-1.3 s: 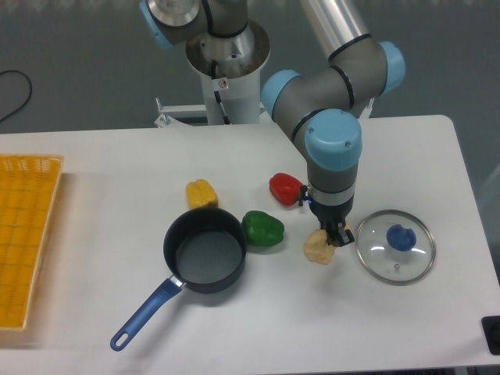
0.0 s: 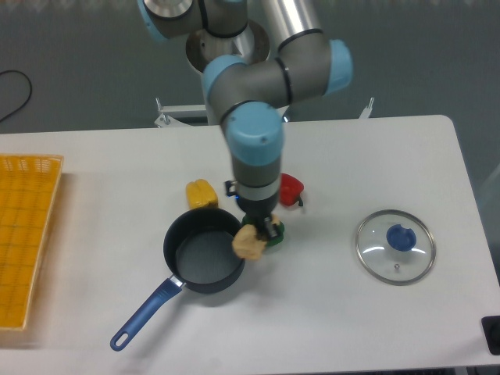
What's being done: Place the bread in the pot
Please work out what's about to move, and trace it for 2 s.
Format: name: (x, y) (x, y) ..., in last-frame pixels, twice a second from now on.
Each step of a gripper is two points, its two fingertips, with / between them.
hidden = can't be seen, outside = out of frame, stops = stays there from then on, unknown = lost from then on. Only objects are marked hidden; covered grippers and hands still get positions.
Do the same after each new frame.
tan bread piece: (252, 241) (225, 245) (211, 246) stops
gripper: (263, 236)/(255, 222) (222, 243)/(214, 228) (221, 256)/(202, 220) (222, 257)/(204, 221) (259, 253)/(238, 217)

